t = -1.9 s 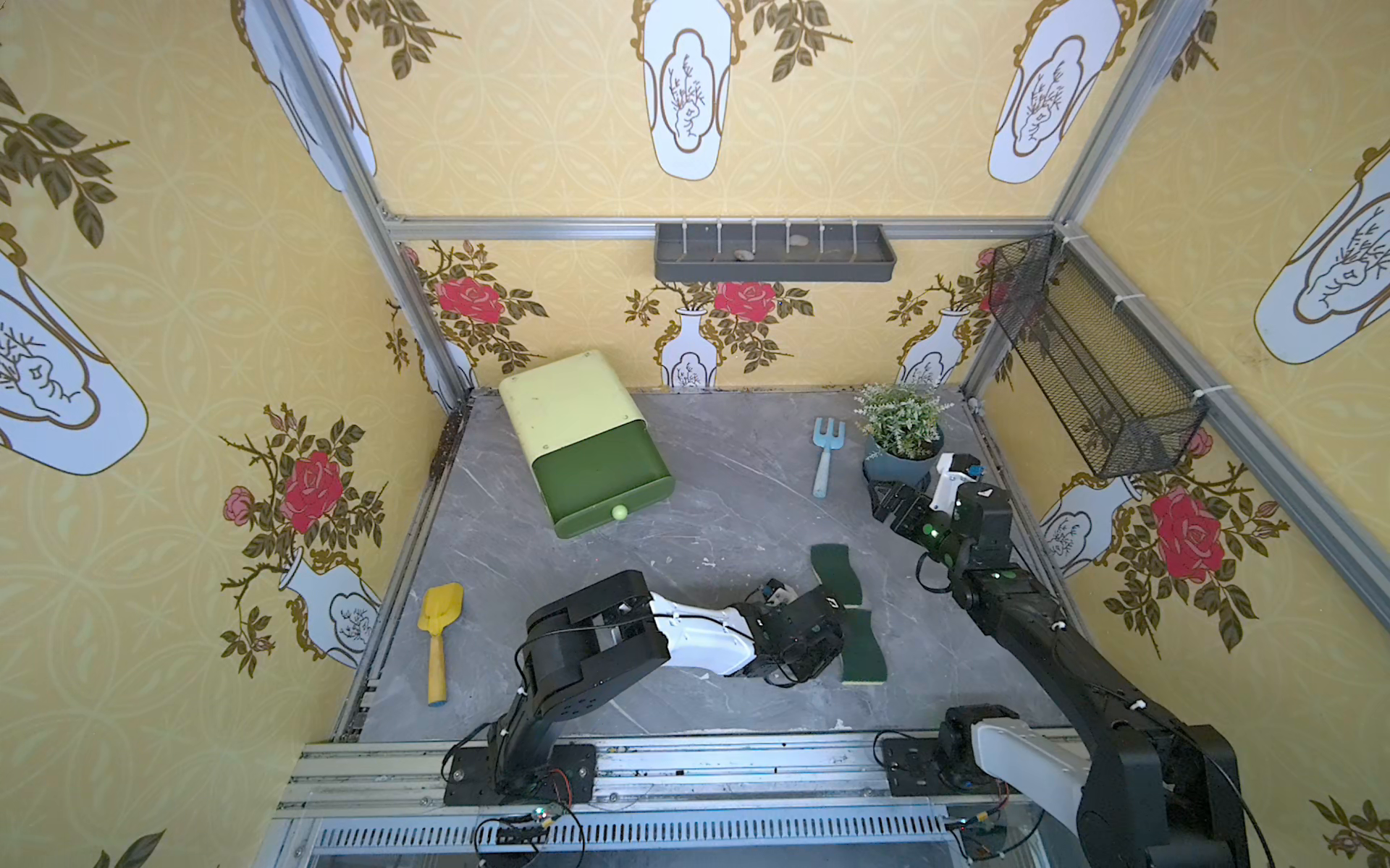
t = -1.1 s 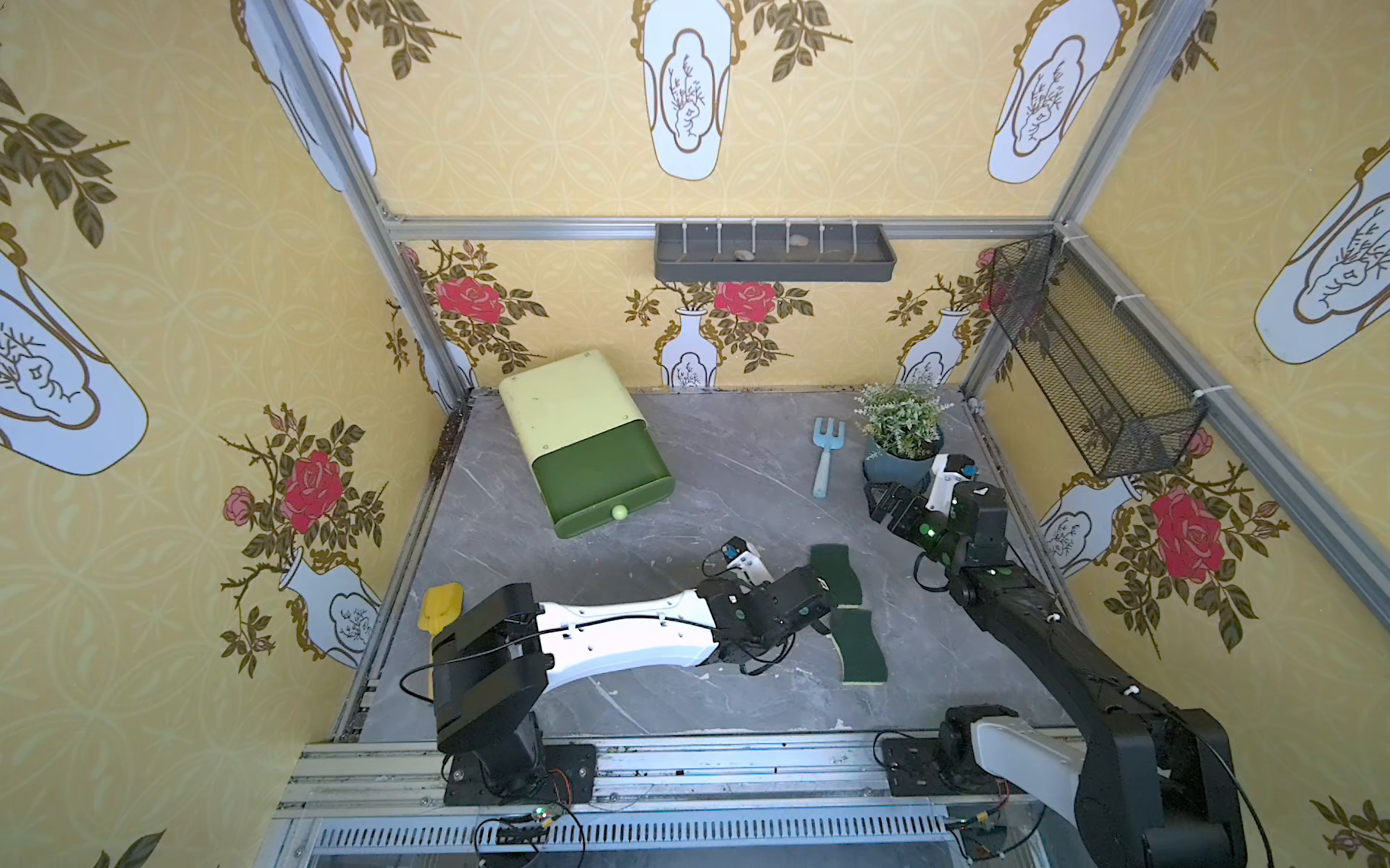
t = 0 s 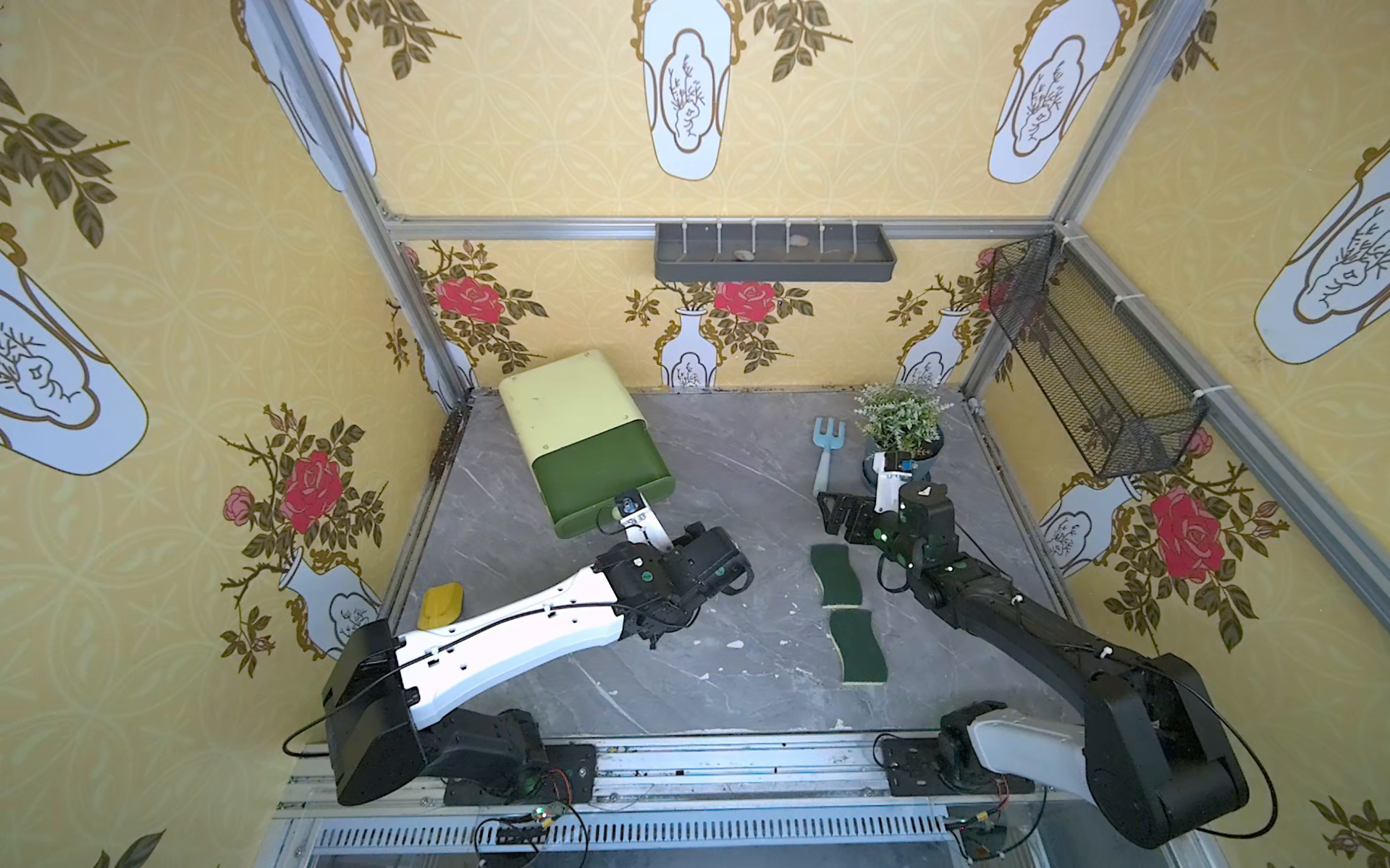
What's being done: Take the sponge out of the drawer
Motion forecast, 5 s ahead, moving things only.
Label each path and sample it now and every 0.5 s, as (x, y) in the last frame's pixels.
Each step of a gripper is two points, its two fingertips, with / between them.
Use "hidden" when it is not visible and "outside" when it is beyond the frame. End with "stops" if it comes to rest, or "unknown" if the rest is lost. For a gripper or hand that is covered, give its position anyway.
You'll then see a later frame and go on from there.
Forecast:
green drawer with knob: (602, 477) (602, 477) (602, 477) (602, 477) (597, 467) (588, 445) (577, 422) stops
robot's left gripper: (634, 564)/(691, 536) (630, 548)/(687, 526) (622, 534)/(678, 513) (607, 523)/(656, 503) (598, 504)/(637, 487) (588, 485)/(624, 469) (580, 469)/(611, 454) (578, 464)/(610, 449) (586, 487)/(621, 470) (596, 495)/(630, 480) (598, 489)/(628, 478)

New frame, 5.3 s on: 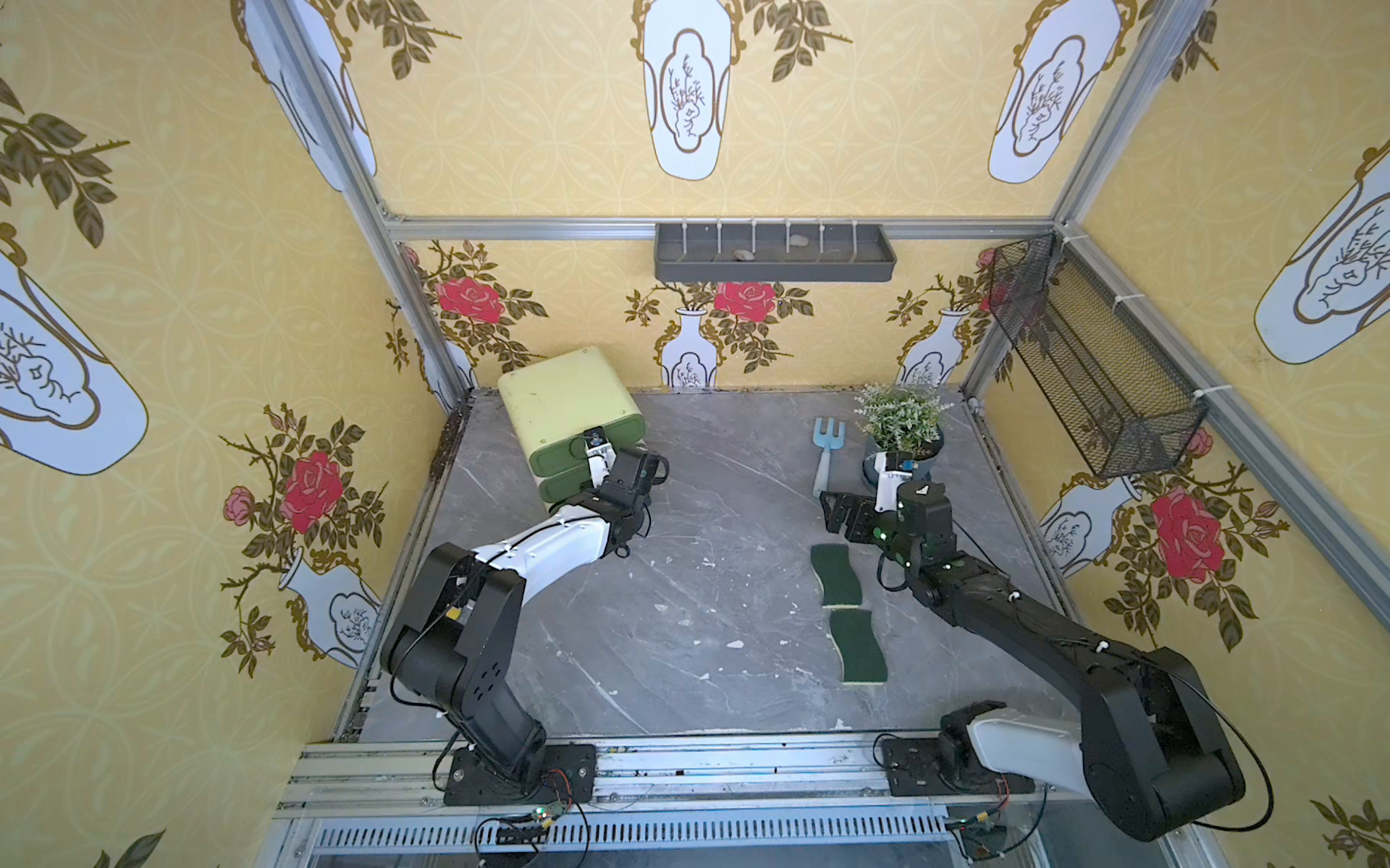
robot's left gripper: (596, 486)/(624, 477) (604, 482)/(614, 479) (613, 486)/(615, 486) (591, 452)/(619, 442) (539, 434)/(587, 422) (520, 447)/(578, 429) stops
robot's right gripper: (821, 495)/(867, 501) (821, 495)/(867, 501) (821, 495)/(867, 501) (786, 505)/(827, 505) (678, 510)/(713, 507) (634, 492)/(649, 510) (610, 479)/(617, 498) (601, 473)/(605, 486) stops

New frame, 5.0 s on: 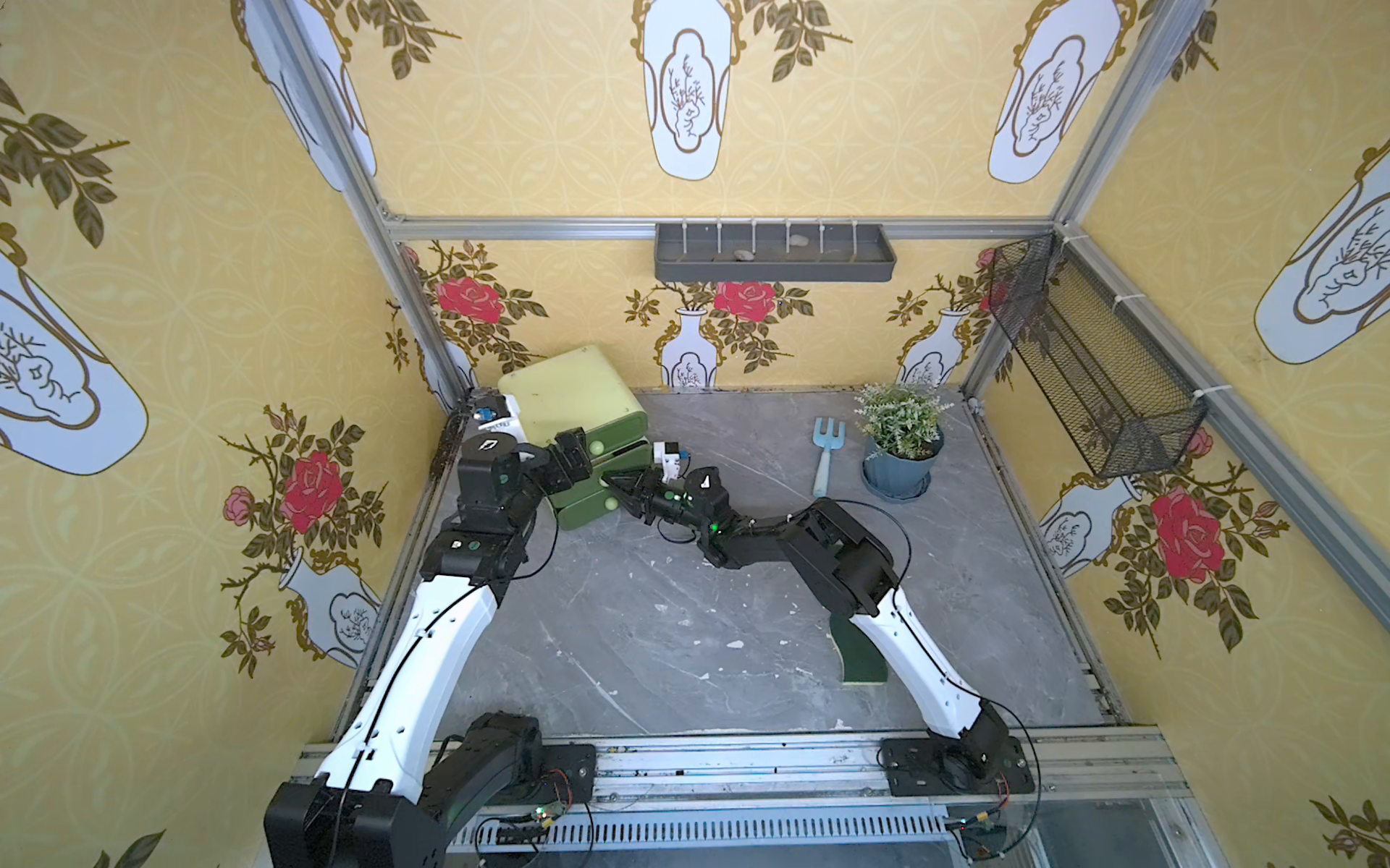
green drawer with knob: (582, 445) (584, 447) (587, 454) (593, 466) (602, 484) (607, 495) stops
yellow sponge: hidden hidden (586, 447) (591, 459) (599, 479) (603, 491) stops
robot's right gripper: (604, 476)/(606, 482) (605, 476)/(606, 483) (607, 480)/(609, 487) (614, 493)/(615, 500) (621, 516)/(622, 522) (624, 527)/(626, 534) (626, 530)/(627, 537) (626, 530)/(630, 549) (644, 537)/(651, 558) (651, 526)/(672, 538) (627, 504)/(668, 497)

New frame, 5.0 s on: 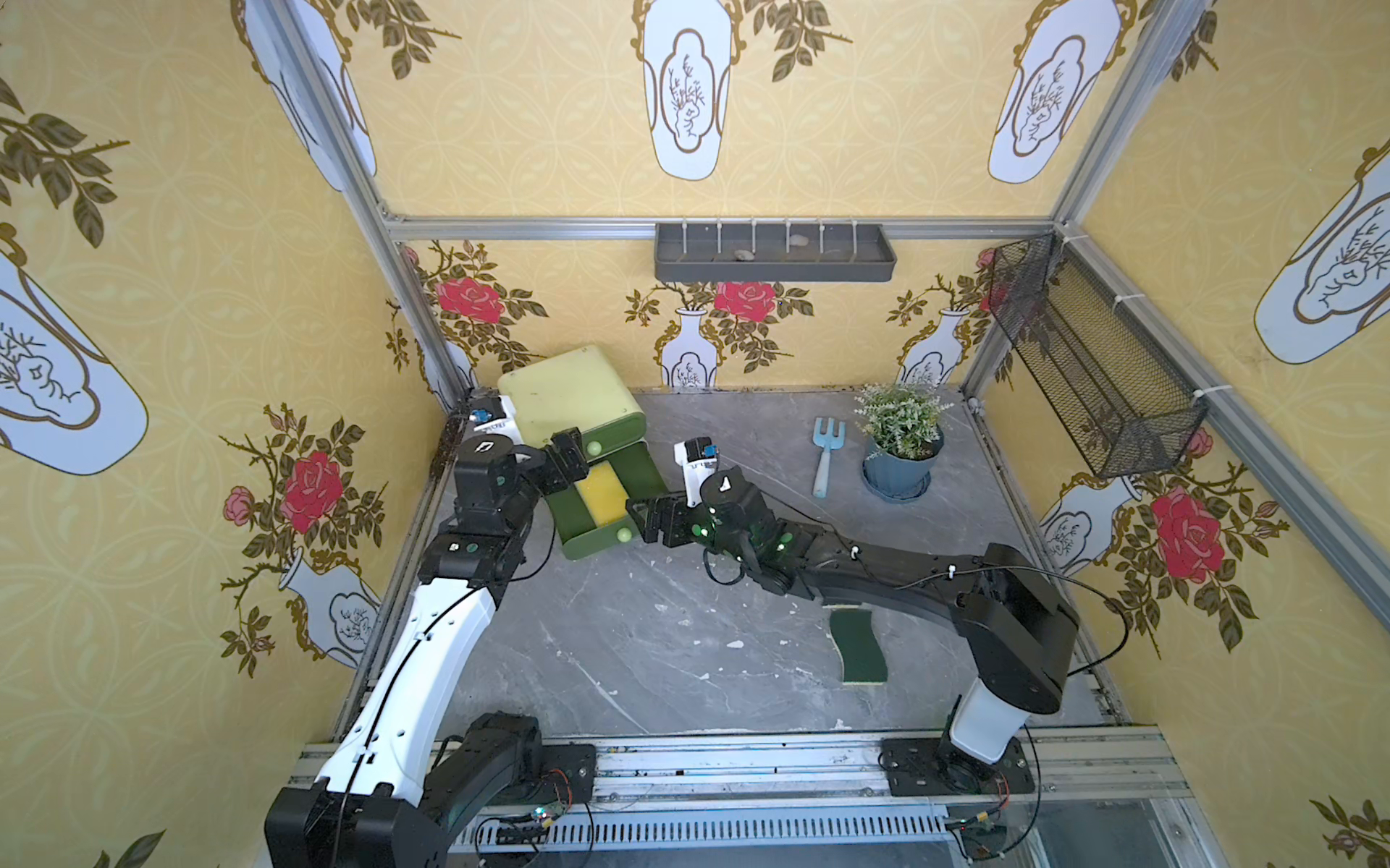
robot's left gripper: (521, 449)/(577, 431) (499, 454)/(556, 432) stops
robot's right gripper: (627, 504)/(668, 497) (612, 501)/(660, 480) (594, 505)/(641, 479) (589, 504)/(634, 478) (591, 504)/(631, 481) (596, 497)/(628, 479) (602, 488)/(620, 479) (611, 486)/(631, 477) (608, 491)/(624, 484) (613, 487)/(615, 486) (615, 481)/(616, 481)

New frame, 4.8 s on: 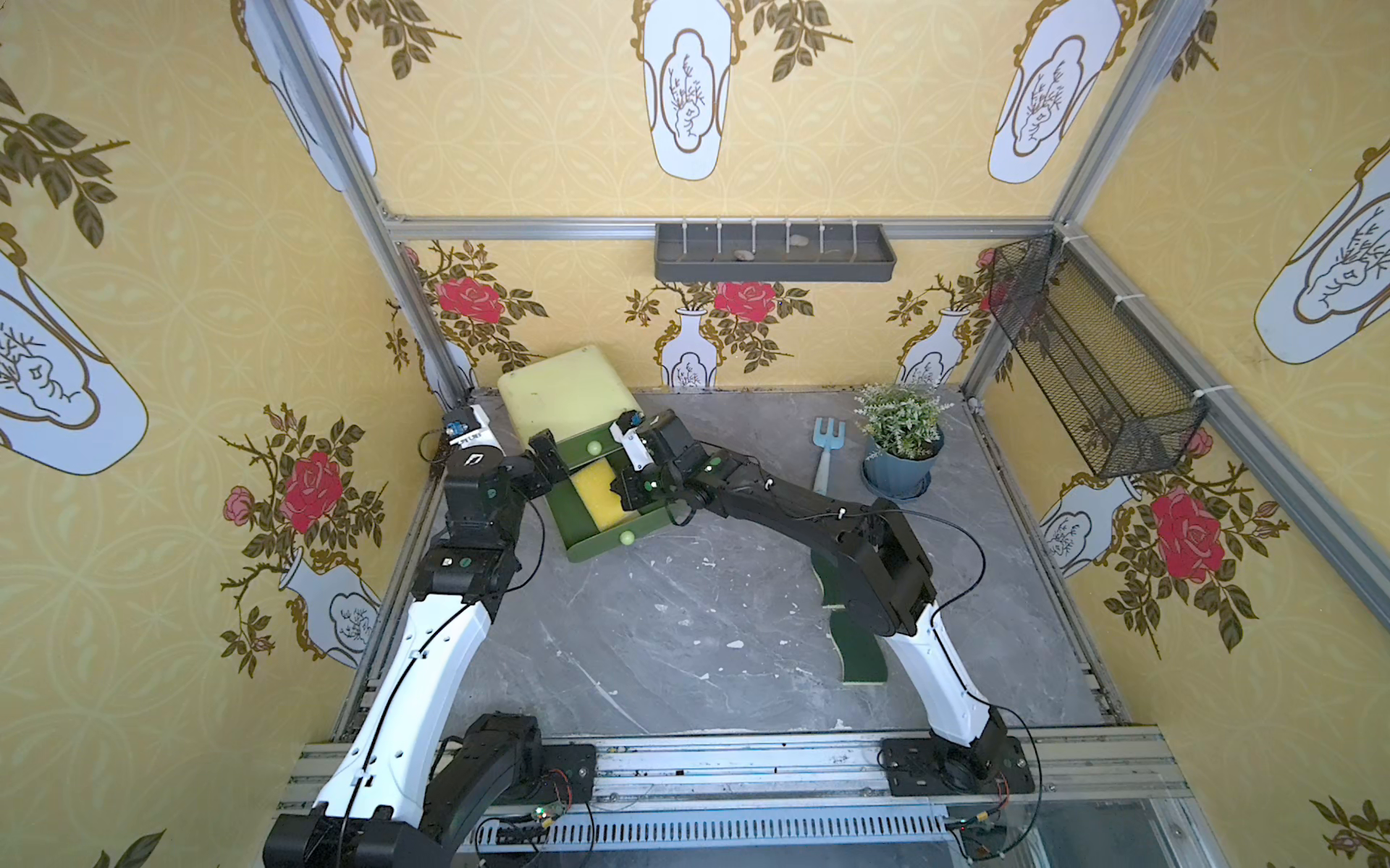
yellow sponge: (606, 490) (606, 486) (611, 483) (647, 488) (706, 507) (751, 539) (779, 562) (784, 572) stops
robot's right gripper: (613, 485)/(615, 484) (617, 479)/(619, 478) (621, 477)/(623, 476) (646, 481)/(648, 481) (739, 503)/(740, 503) (782, 541)/(783, 542) (791, 557)/(793, 557) (795, 570)/(797, 571) (796, 575)/(797, 575) (788, 572)/(810, 574) (778, 547)/(804, 548)

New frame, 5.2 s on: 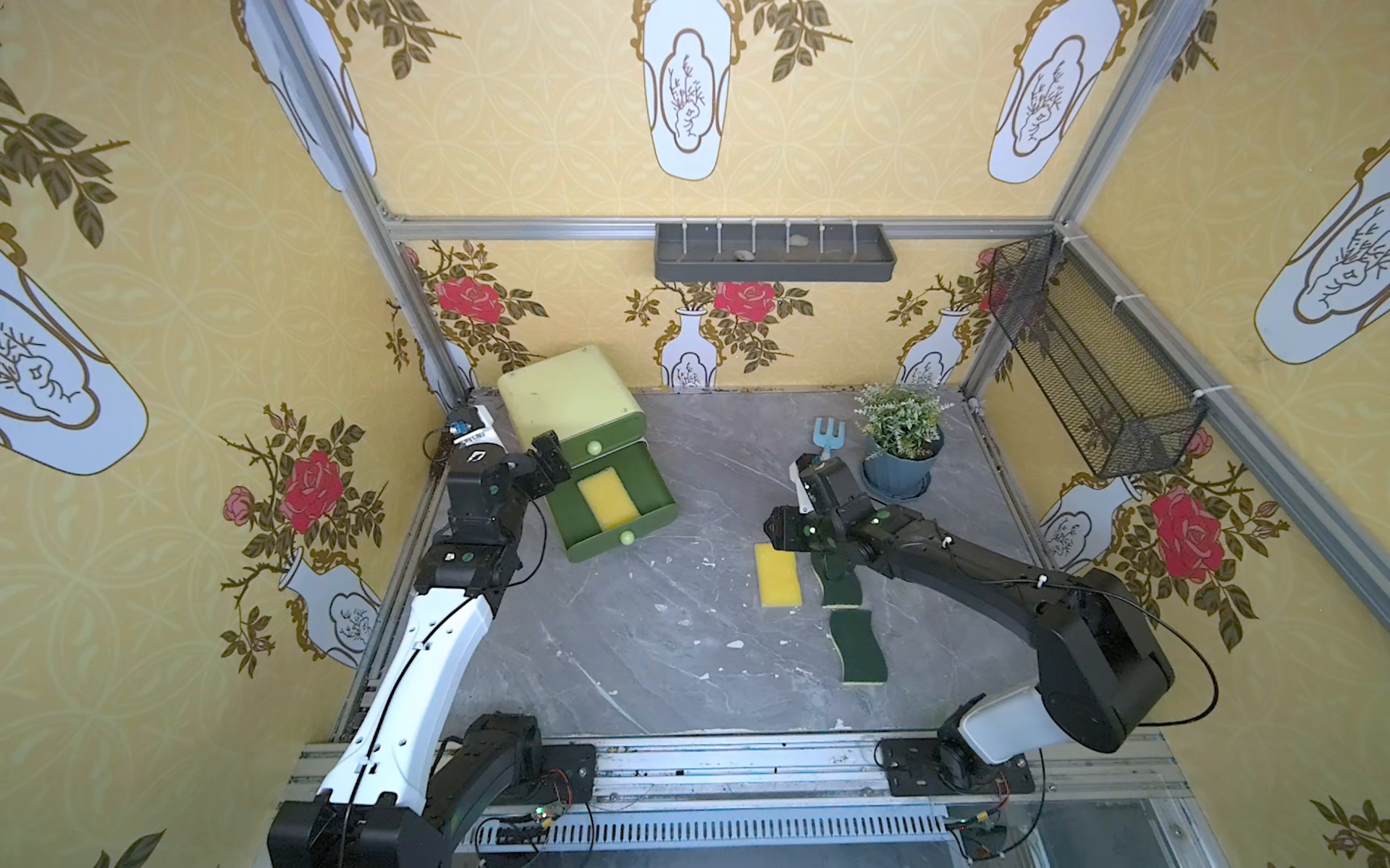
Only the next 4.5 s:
robot's left gripper: (497, 458)/(553, 434) (504, 457)/(559, 435) (557, 466)/(610, 456) (570, 505)/(616, 490) (582, 508)/(619, 495) (586, 514)/(618, 500) (587, 513)/(612, 501) (600, 506)/(602, 505) (601, 488)/(603, 487) (601, 484)/(603, 482)
robot's right gripper: (764, 527)/(792, 528) (705, 498)/(737, 492) (734, 516)/(771, 505) (762, 525)/(798, 511) stops

